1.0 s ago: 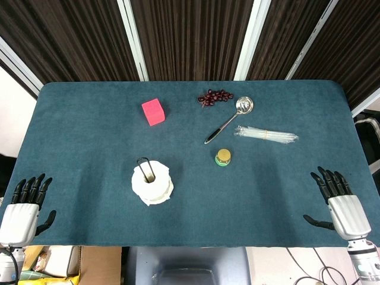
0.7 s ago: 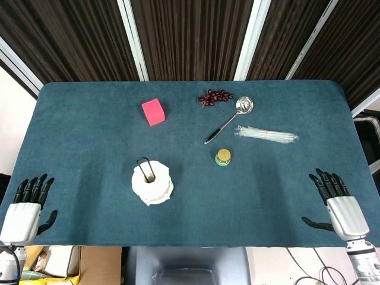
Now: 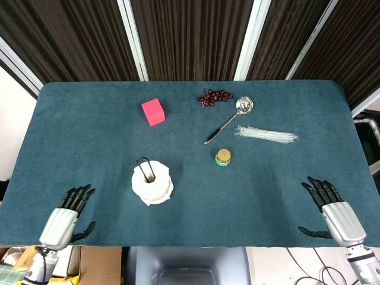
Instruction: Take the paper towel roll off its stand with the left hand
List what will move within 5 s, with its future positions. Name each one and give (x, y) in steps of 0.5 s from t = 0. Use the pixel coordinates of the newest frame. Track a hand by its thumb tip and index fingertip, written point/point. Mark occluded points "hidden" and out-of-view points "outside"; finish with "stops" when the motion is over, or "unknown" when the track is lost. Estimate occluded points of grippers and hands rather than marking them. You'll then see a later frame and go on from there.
white paper towel roll: (153, 183) (153, 183) (154, 182) (160, 178) (167, 179) (167, 180) (159, 172) (146, 157) (110, 151) (83, 156) (78, 182)
black wire stand: (153, 182) (153, 182) (154, 181) (161, 177) (167, 179) (168, 180) (162, 178) (159, 178) stops
left robot hand: (94, 223)/(94, 190) (123, 212)/(123, 181) (137, 212)/(135, 180) (149, 198)/(144, 166) (160, 198)/(153, 167) (158, 194)/(153, 168) (148, 186)/(142, 160) (131, 176)/(127, 144) (93, 166)/(87, 137) (70, 167)/(62, 144) (68, 182)/(62, 174)

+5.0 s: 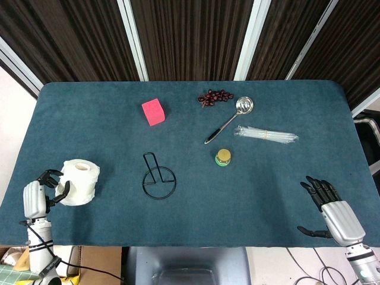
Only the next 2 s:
white paper towel roll: (78, 182) (77, 179) (85, 169) stops
left robot hand: (68, 182)/(62, 174) (67, 189)/(52, 167) (53, 192)/(40, 163) (44, 196)/(42, 168) (46, 201)/(45, 174)
right robot hand: (297, 227)/(301, 183) (298, 227)/(302, 183) (298, 225)/(302, 181) (300, 220)/(306, 176) (299, 217)/(306, 175)

